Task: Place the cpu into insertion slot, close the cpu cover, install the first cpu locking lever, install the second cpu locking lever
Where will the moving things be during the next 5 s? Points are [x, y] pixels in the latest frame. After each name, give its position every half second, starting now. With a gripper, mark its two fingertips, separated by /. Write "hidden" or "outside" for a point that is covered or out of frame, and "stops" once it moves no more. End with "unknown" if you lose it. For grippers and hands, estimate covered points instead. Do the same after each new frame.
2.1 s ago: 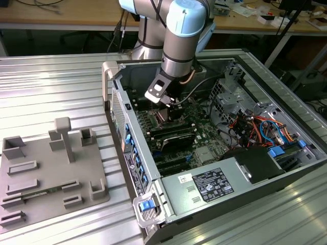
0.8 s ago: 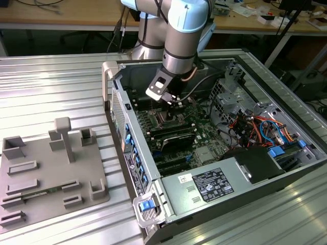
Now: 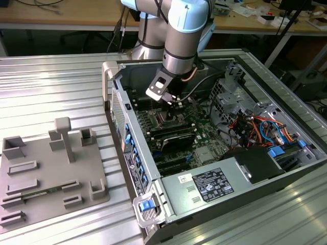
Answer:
gripper: [171, 116]/[167, 108] [171, 115]/[167, 108] [172, 114]/[167, 106] [170, 111]/[169, 108] [170, 110]/[169, 110] [170, 110]/[169, 110] [170, 110]/[169, 110] [169, 110]/[169, 109] [169, 109]/[169, 109] [170, 107]/[170, 107] [171, 103]/[171, 103]

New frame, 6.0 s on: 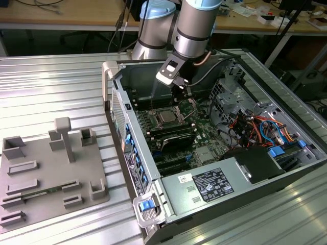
gripper: [176, 102]/[176, 102] [177, 99]/[176, 99] [179, 97]/[179, 97] [183, 96]/[183, 96] [189, 94]/[189, 94] [192, 93]/[192, 93] [196, 92]/[196, 92] [200, 91]/[200, 91] stops

